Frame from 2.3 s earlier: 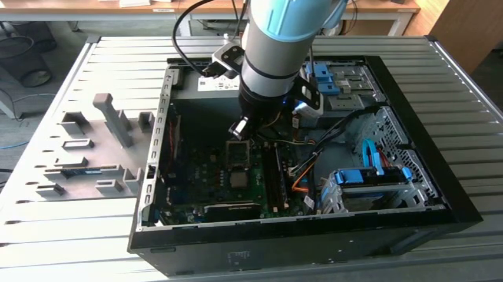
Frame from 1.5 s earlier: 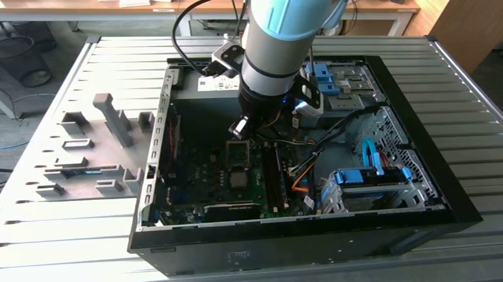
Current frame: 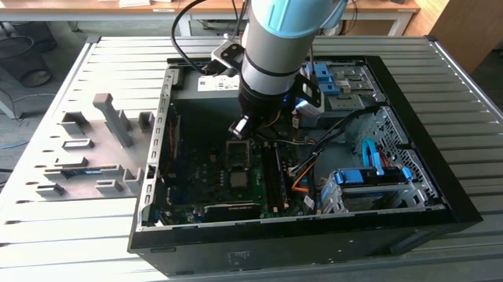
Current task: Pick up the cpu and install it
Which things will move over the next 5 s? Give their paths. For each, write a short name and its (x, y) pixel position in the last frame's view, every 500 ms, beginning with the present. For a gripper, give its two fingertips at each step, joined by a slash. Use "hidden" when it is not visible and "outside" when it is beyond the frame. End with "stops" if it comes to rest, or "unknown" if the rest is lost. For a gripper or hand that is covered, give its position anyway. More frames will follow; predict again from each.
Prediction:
metal CPU socket load plate: (237, 154) (237, 154) (237, 155) (237, 156) (238, 157) (238, 160) (239, 171) (239, 179) stops
gripper: (251, 134)/(251, 134) (251, 135)/(251, 135) (251, 137)/(251, 137) (252, 140)/(252, 140) (252, 143)/(252, 143) (252, 149)/(252, 149) (253, 156)/(253, 156) (253, 157)/(253, 157) (255, 158)/(255, 158) (262, 158)/(262, 158) (265, 156)/(265, 156)

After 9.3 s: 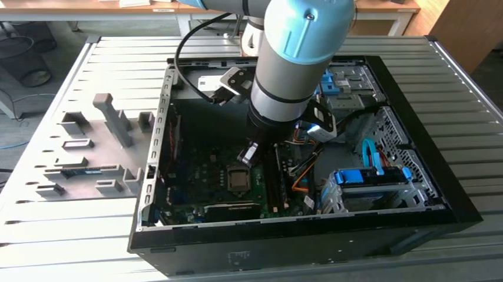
gripper: (259, 160)/(259, 160) (259, 160)/(259, 160) (261, 157)/(261, 158) (264, 152)/(264, 152) (263, 146)/(263, 146) (263, 145)/(263, 145) (263, 145)/(263, 145) (262, 144)/(262, 144) (259, 141)/(259, 141) stops

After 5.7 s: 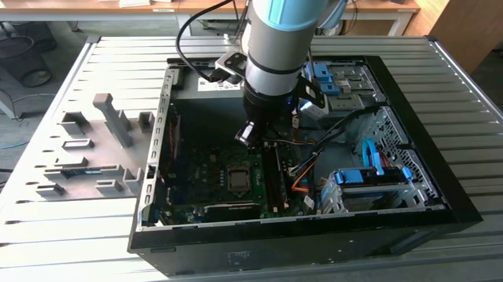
thin metal socket lever: (251, 155) (251, 156) (251, 157) (251, 158) (251, 160) (251, 161) (251, 163) (251, 165) (251, 167) (251, 169) (252, 171)
gripper: (257, 145)/(257, 145) (257, 147)/(257, 147) (256, 151)/(256, 151) (256, 153)/(256, 154) (255, 155)/(255, 155) (255, 156)/(254, 156) (254, 158)/(254, 158) (255, 163)/(254, 163) (255, 167)/(255, 167) (255, 171)/(255, 171) (256, 175)/(256, 175)

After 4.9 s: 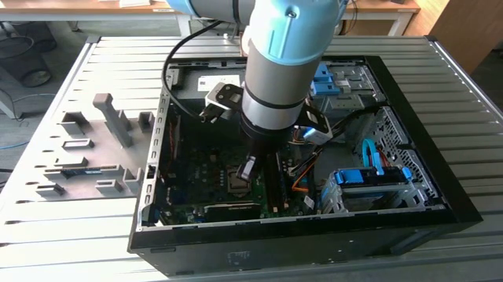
thin metal socket lever: (251, 171) (252, 172) (252, 174) (252, 175) (252, 176) (252, 177) stops
gripper: (256, 174)/(256, 174) (256, 178)/(256, 178) (256, 181)/(256, 181) (255, 183)/(255, 183) (254, 184)/(254, 184) (253, 185)/(253, 185) (253, 187)/(253, 187) (253, 189)/(253, 189) stops

